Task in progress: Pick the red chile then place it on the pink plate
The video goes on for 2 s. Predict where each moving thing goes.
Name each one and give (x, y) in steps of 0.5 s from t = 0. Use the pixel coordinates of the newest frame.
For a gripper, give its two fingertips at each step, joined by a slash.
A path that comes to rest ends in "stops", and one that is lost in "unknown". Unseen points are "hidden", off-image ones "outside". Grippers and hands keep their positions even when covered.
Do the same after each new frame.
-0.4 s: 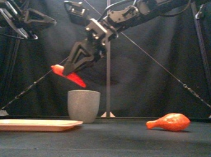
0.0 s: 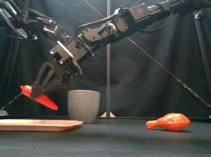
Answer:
red chile pepper: (39, 97) (35, 117) (37, 120) stops
robot's right gripper: (45, 61)/(50, 65) (62, 40)/(66, 46) (111, 7)/(110, 17) (151, 0)/(147, 11) (175, 2)/(169, 13)

